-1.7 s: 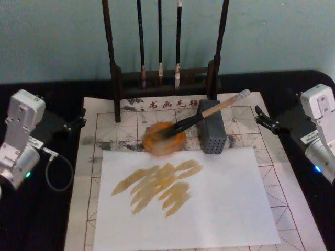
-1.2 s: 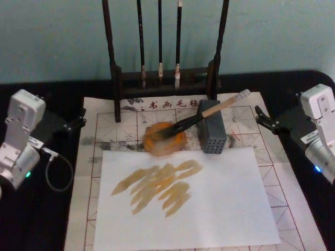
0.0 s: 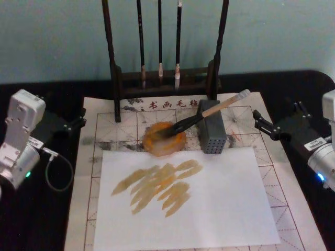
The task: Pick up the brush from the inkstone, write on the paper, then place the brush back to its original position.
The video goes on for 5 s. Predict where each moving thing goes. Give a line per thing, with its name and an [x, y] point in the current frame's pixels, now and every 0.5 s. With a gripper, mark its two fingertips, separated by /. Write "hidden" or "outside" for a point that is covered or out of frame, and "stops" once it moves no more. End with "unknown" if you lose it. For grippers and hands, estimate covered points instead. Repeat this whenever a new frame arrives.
robot's right gripper: [256, 111]/[286, 98] [247, 106]/[270, 104] [242, 99]/[258, 105] [235, 93]/[247, 102] [229, 90]/[238, 100] [224, 91]/[233, 101] [225, 91]/[234, 101] [225, 90]/[234, 101] [225, 91]/[233, 100] [227, 94]/[231, 98] [229, 96]/[231, 98]

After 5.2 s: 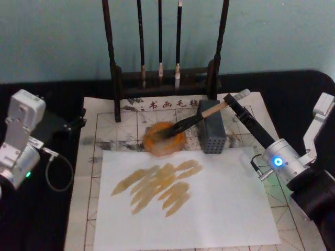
large calligraphy brush with wooden handle: [196, 118] [195, 118] [194, 112] [191, 122] [189, 138] [189, 155] [184, 167] [179, 171] [176, 173] stops
robot's right gripper: [229, 96]/[231, 98] [228, 95]/[230, 97] [229, 87]/[231, 89] [225, 92]/[227, 92] [220, 105]/[222, 105] [218, 118]/[218, 117] [209, 130]/[209, 128] [201, 134]/[202, 132] [198, 136]/[199, 134] stops

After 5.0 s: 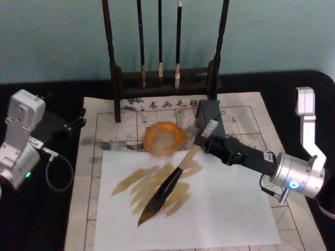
large calligraphy brush with wooden handle: [176, 173] [183, 169] [189, 165] [193, 160] [194, 152] [193, 150] [193, 151] [191, 151] [194, 131] [196, 119] [197, 117]
robot's right gripper: [198, 136]/[199, 134] [205, 132]/[206, 131] [213, 128]/[214, 127] [216, 125]/[218, 123] [220, 117]/[221, 116] [220, 115]/[221, 114] [219, 116]/[221, 115] [219, 115]/[220, 114] [224, 101]/[226, 101] [229, 90]/[231, 91] [230, 90]/[232, 91]

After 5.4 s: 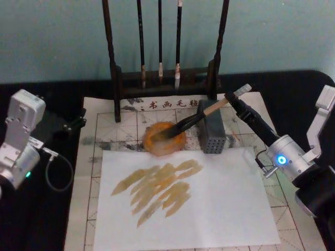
robot's right gripper: [230, 92]/[232, 93] [229, 95]/[231, 97] [231, 97]/[233, 99] [230, 97]/[232, 98] [230, 97]/[232, 98] [226, 94]/[234, 99] [225, 93]/[237, 101] [229, 94]/[242, 101] [234, 111]/[254, 111] [239, 108]/[266, 106] [240, 106]/[268, 104]

